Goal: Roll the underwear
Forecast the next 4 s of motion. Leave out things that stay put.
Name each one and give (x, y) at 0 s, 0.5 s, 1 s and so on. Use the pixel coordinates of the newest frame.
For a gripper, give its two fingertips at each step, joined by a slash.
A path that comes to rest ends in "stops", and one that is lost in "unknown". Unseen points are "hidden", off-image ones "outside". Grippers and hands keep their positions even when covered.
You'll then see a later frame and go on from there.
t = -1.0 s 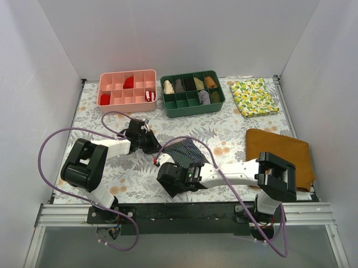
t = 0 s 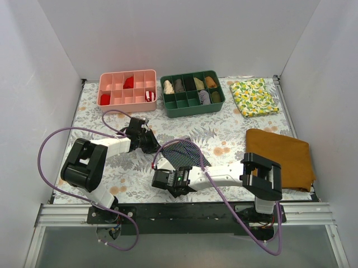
navy striped underwear: (184, 161) (183, 161) (173, 167) (173, 166) (172, 164) (166, 162) (164, 160) (167, 159) (169, 159)
robot's left gripper: (161, 150)/(163, 149) (159, 150)/(161, 149) (149, 147)/(150, 146) (149, 142)/(150, 141) (154, 141)/(156, 141) (142, 143)/(144, 142) (143, 139)/(145, 139) (151, 133)/(153, 133) (152, 135)/(154, 135)
robot's right gripper: (176, 190)/(180, 186) (177, 188)/(177, 188) (162, 190)/(162, 190) (172, 187)/(172, 187) (175, 185)/(175, 185) (162, 183)/(162, 183) (158, 181)/(158, 181) (163, 177)/(163, 177) (164, 180)/(164, 180)

